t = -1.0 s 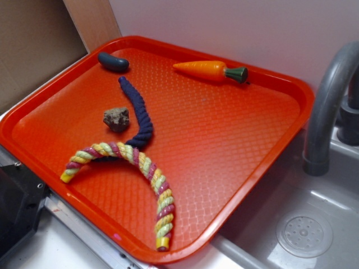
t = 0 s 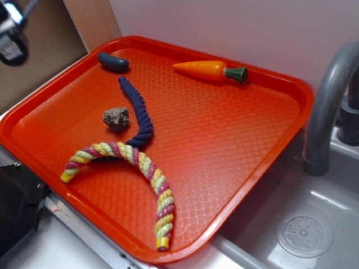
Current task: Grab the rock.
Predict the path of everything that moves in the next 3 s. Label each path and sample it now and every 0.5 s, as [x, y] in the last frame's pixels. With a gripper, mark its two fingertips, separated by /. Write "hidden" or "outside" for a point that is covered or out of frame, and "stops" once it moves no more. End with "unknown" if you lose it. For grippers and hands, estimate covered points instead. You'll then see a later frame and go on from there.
multicolored twisted rope: [143, 165] [143, 165] [143, 165] [143, 165] [147, 166] [151, 166] [155, 166]
robot's right gripper: [22, 20]/[29, 43] [91, 41]/[76, 72] [115, 63]/[99, 94] [126, 93]/[111, 121] [136, 116]/[121, 144] [135, 120]/[124, 144] [108, 90]/[106, 115]

